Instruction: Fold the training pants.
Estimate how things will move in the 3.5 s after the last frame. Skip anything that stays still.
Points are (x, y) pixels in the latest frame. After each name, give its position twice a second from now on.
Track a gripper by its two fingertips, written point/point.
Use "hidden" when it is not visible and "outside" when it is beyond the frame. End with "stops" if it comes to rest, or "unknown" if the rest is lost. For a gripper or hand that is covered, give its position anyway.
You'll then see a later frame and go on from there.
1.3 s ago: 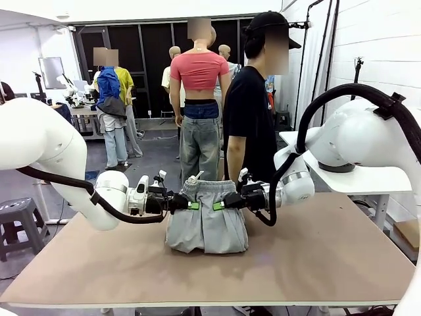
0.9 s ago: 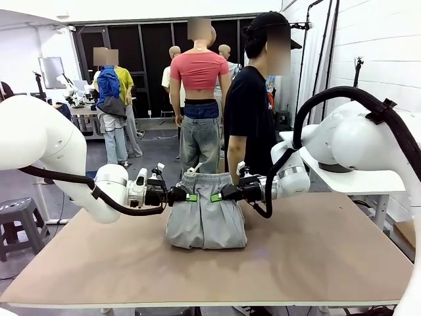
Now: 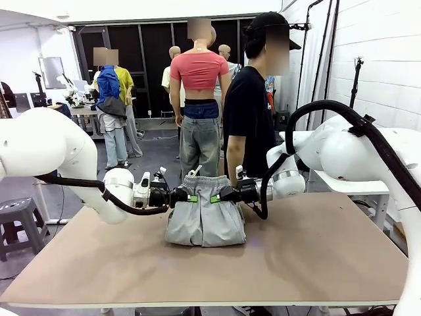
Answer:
robot's left gripper: (197, 200)/(197, 201) (201, 193)/(201, 194) (201, 197)/(201, 198) (196, 198)/(195, 200) (189, 194)/(186, 202) (171, 185)/(166, 196) (169, 180)/(165, 191) (169, 180)/(164, 191)
robot's right gripper: (210, 202)/(210, 201) (213, 198)/(213, 196) (213, 201)/(213, 200) (216, 203)/(214, 199) (228, 206)/(224, 195) (250, 204)/(242, 191) (252, 198)/(244, 185) (252, 201)/(244, 188)

